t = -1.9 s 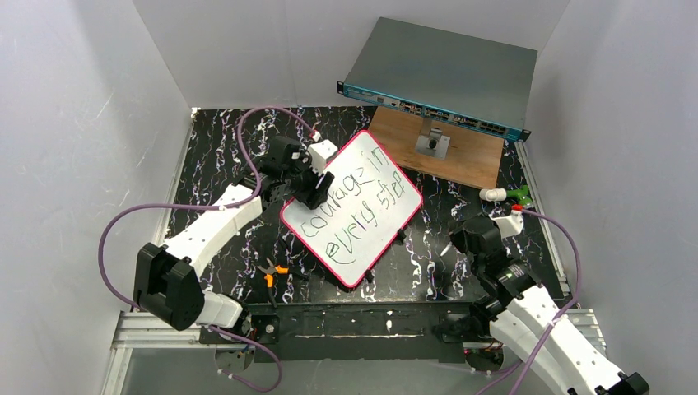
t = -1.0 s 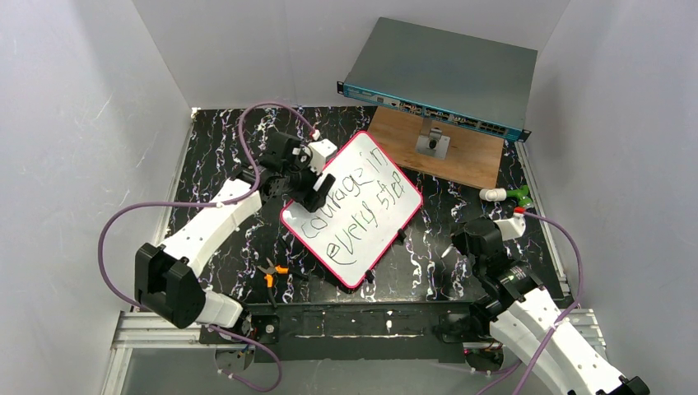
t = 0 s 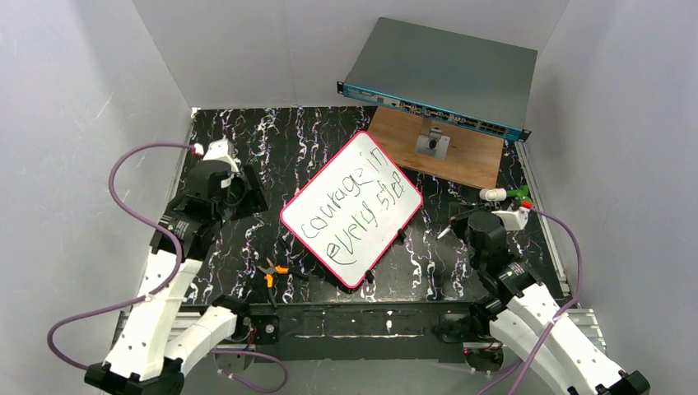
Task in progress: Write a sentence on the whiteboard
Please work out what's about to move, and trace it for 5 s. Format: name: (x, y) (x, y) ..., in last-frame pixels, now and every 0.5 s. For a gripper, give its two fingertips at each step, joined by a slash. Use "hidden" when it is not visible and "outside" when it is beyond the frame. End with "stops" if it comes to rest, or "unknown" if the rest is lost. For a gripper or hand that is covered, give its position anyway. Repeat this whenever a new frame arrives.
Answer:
white marker pen: (450, 227) (442, 208) (442, 210) (449, 218) (457, 226) (461, 231) (461, 232) (458, 228) (455, 221) (451, 202) (446, 186)
robot's left gripper: (245, 200)/(267, 195) (246, 237)/(258, 227) (269, 238)/(277, 230) (276, 239)/(282, 234) (278, 240)/(283, 236) (275, 246)/(281, 242) (277, 245)/(279, 244) (269, 244)/(271, 243) (256, 227)/(257, 225) (256, 197)/(258, 196) (284, 177)/(285, 177)
robot's right gripper: (453, 204)/(454, 206) (446, 184)/(447, 187) (445, 188)/(446, 191) (459, 196)/(460, 199) (462, 203)/(463, 206) (466, 208)/(467, 211) (468, 211)/(469, 214) (464, 208)/(465, 211) (454, 188)/(455, 191) (444, 167)/(446, 169) (428, 146)/(430, 147)

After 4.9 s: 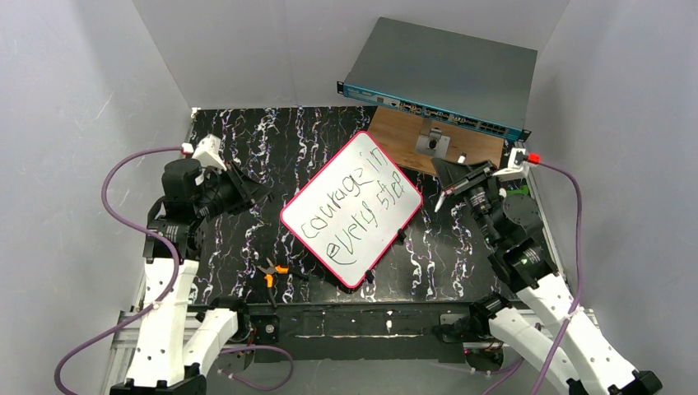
white marker pen: (447, 188) (444, 182) (440, 176) (437, 170) (434, 164) (430, 159) (427, 153) (424, 147) (421, 141) stops
robot's left gripper: (267, 189)/(268, 188) (303, 179)/(303, 180) (355, 184)/(355, 185) (384, 195)/(384, 197) (397, 181)/(396, 182) (394, 187)/(393, 188) (394, 185)/(393, 186) (403, 182)/(402, 183) (402, 182)/(401, 183) (404, 181)/(404, 182) (408, 180)/(407, 181)
robot's right gripper: (435, 158)/(437, 159) (422, 136)/(423, 136) (407, 115)/(408, 115) (408, 104)/(410, 104) (391, 118)/(391, 117) (392, 113)/(391, 111) (412, 78)/(409, 77) (394, 82)/(392, 83) (382, 104)/(380, 106) (389, 107)/(387, 109) (389, 102)/(388, 105)

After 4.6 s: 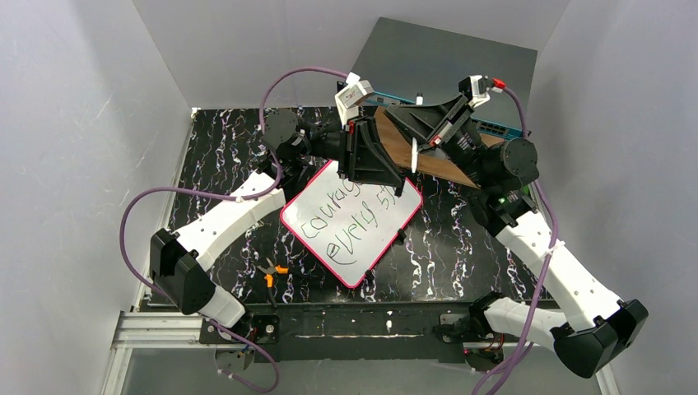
white marker pen: (417, 134) (418, 138) (420, 142) (421, 145) (419, 142) (416, 139) (415, 139) (413, 141) (419, 145) (425, 150) (431, 155)
robot's left gripper: (404, 181)/(403, 182) (408, 179)/(408, 180) (410, 176)/(409, 178) (419, 162)/(418, 163) (410, 147)/(409, 148) (412, 166)/(412, 168) (413, 146)/(413, 148) (419, 166)/(420, 168) (403, 172)/(403, 174) (394, 173)/(394, 176) (390, 170)/(390, 170)
robot's right gripper: (391, 106)/(389, 108) (390, 102)/(388, 104) (386, 115)/(385, 116) (404, 119)/(402, 120) (396, 120)/(394, 121) (386, 111)/(386, 114) (387, 143)/(388, 146) (374, 145)/(376, 149) (383, 156)/(384, 160) (387, 164)/(388, 169) (406, 158)/(407, 161)

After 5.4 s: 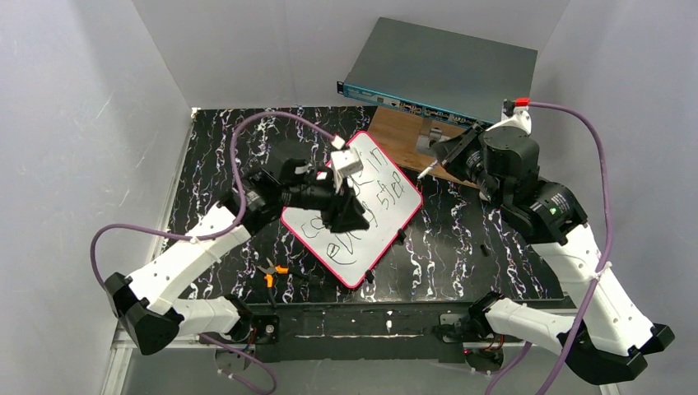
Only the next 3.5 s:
white marker pen: (438, 160) (488, 148) (490, 138) (459, 172) (437, 231) (417, 240) (408, 245) (407, 245)
robot's left gripper: (365, 212)/(369, 224) (379, 226)/(386, 245) (404, 219)/(412, 236) (373, 196)/(383, 215) (359, 212)/(371, 228) (329, 218)/(342, 236) (311, 222)/(325, 241) (312, 221)/(327, 240)
robot's right gripper: (437, 146)/(440, 148) (499, 127)/(504, 129) (496, 116)/(501, 118) (450, 158)/(455, 159) (429, 232)/(432, 234) (405, 242)/(408, 243) (398, 237)/(421, 248) (410, 218)/(434, 230)

